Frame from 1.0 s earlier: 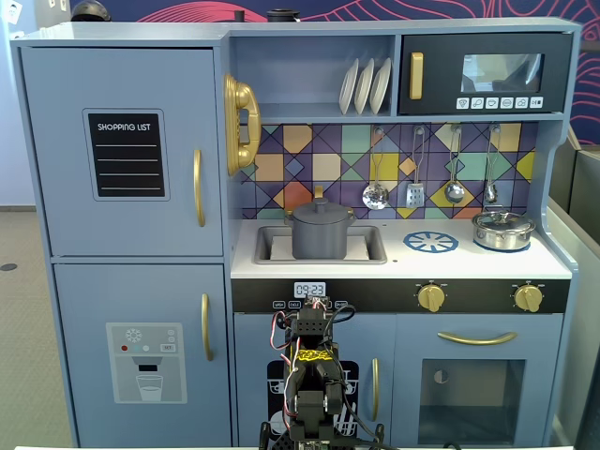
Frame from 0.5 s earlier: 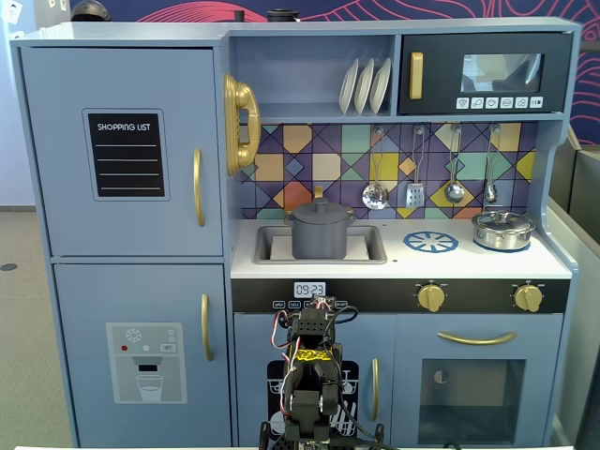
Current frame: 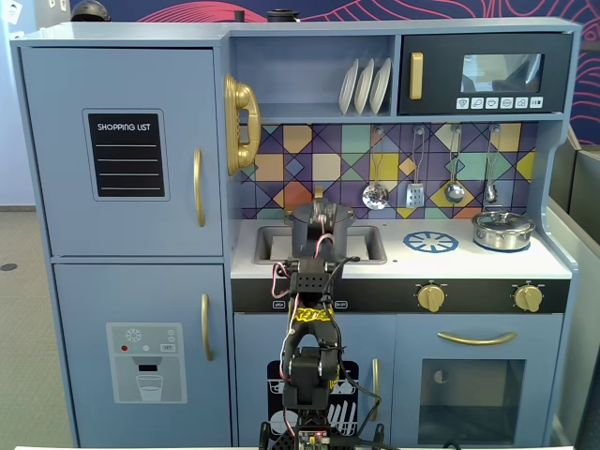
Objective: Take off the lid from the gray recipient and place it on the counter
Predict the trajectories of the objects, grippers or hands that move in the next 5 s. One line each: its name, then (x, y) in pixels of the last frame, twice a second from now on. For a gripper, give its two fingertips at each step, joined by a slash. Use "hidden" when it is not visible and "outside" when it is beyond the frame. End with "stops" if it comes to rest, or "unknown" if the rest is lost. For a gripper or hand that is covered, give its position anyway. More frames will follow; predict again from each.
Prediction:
gray pot lid: (321, 211) (321, 211) (321, 211) (321, 211) (321, 211) (322, 208) (326, 201) (367, 195) (419, 217) (426, 241) (423, 257)
black robot gripper: (320, 224)/(329, 224) (317, 216)/(332, 215) (314, 207)/(334, 206) (317, 205)/(337, 205) (316, 204)/(330, 204) (317, 200)/(327, 200) (322, 193)/(332, 193) (362, 187)/(372, 188) (412, 207)/(422, 210) (420, 232)/(429, 234) (417, 247)/(427, 249)

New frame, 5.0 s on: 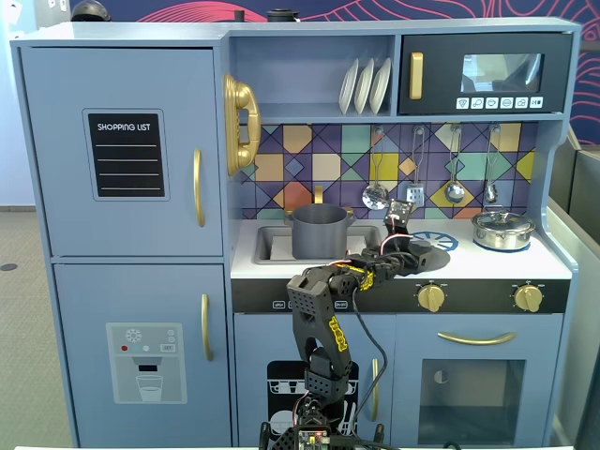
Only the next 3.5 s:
black robot gripper: (417, 247)/(427, 249) (414, 247)/(428, 249) (417, 247)/(437, 251) (388, 220)/(410, 224) (345, 265)/(358, 266) (316, 307)/(322, 307) (315, 316)/(320, 316) (315, 316)/(320, 316)

